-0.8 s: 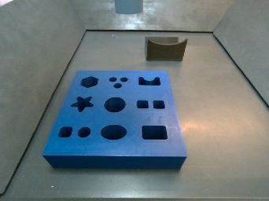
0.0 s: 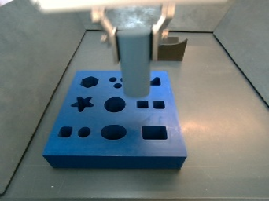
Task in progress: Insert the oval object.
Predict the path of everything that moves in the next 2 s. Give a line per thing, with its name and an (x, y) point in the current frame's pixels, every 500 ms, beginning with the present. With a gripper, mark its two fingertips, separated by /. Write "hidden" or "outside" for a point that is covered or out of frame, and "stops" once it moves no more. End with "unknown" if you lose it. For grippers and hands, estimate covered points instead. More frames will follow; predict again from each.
light blue oval peg: (135, 63) (103, 93) (102, 106) (104, 115) (103, 119)
blue board with shaped holes: (115, 118) (115, 118) (114, 117) (110, 117) (107, 116)
robot gripper: (117, 63)/(154, 60) (88, 99)/(122, 96) (85, 109)/(119, 107) (88, 115)/(120, 115) (87, 121)/(119, 122)

